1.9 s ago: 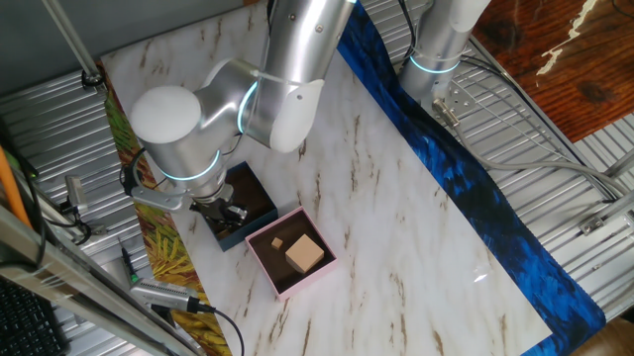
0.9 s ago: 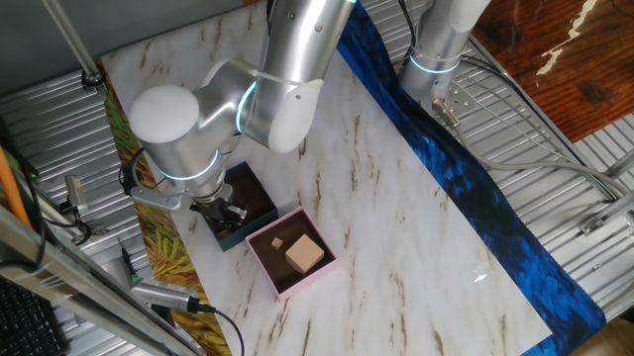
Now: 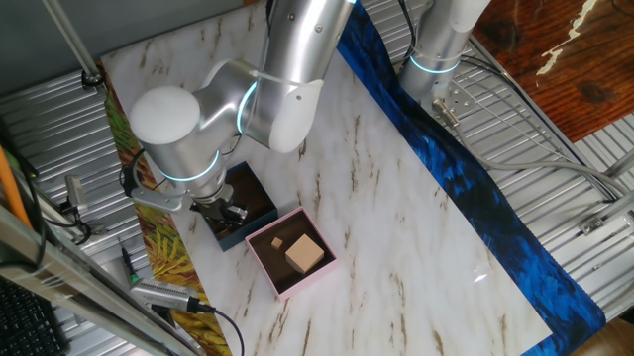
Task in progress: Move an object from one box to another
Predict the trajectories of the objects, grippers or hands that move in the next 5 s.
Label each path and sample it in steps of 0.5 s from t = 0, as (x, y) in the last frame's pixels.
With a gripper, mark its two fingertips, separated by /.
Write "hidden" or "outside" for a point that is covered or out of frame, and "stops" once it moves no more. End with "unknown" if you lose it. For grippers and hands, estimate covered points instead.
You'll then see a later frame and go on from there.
robot gripper: (226, 227)/(240, 221) (226, 227)/(240, 221) (226, 227)/(240, 221) (226, 225)/(241, 219) (226, 224)/(241, 218) (226, 226)/(240, 219) (226, 225)/(241, 219) (227, 224)/(242, 219) (221, 213)/(237, 208) (218, 218)/(234, 212) (218, 219)/(234, 213)

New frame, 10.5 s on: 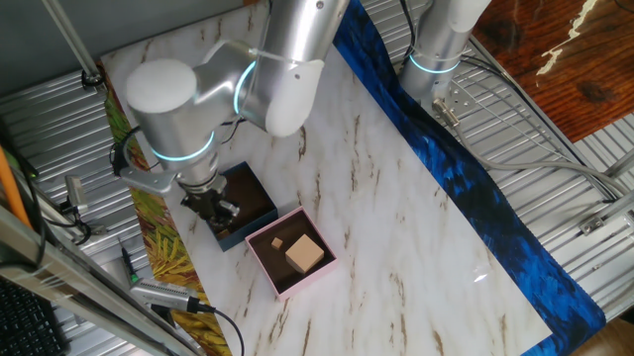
robot gripper: (218, 226)/(234, 221) (218, 229)/(234, 223) (218, 232)/(234, 226) (218, 234)/(234, 228) (227, 217)/(243, 212) (228, 210)/(244, 205) (219, 221)/(235, 216) (215, 235)/(230, 229) stops

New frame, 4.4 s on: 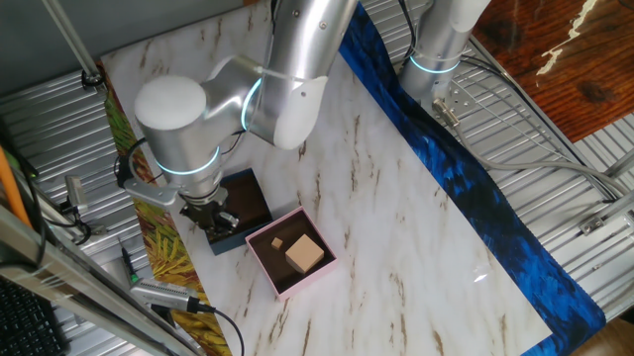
small wooden cube: (217, 235) (217, 235) (217, 235) (216, 236) (212, 238) (212, 238) (212, 238) (212, 238) (216, 234) (216, 224) (217, 216)
robot gripper: (216, 236)/(231, 230) (216, 236)/(232, 230) (215, 236)/(231, 230) (214, 238)/(230, 232) (215, 236)/(230, 231) (223, 226)/(239, 221) (232, 214)/(248, 209) (241, 203)/(257, 197) (250, 194)/(265, 188) stops

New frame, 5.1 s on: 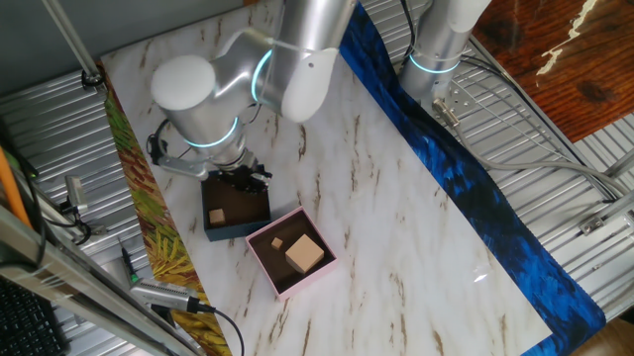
robot gripper: (252, 193)/(266, 188) (236, 200)/(251, 195) (214, 222)/(229, 217) (209, 227)/(224, 222) (204, 232)/(219, 226) (202, 238)/(218, 232) (206, 242)/(222, 236) (212, 235)/(228, 229) (212, 235)/(228, 229) (214, 231)/(231, 225) (218, 223)/(235, 219)

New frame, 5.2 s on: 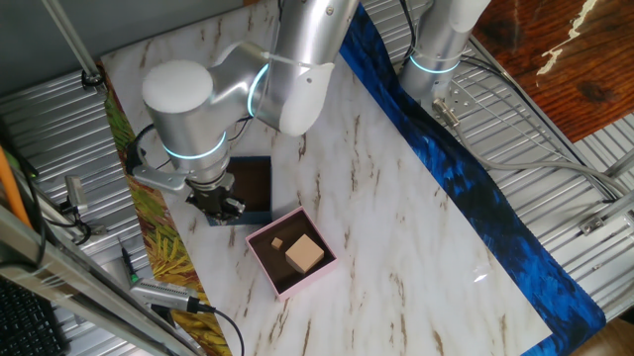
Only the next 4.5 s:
robot gripper: (220, 221)/(237, 216) (225, 215)/(242, 210) (220, 212)/(237, 207) (216, 210)/(232, 204) (215, 206)/(231, 200) stops

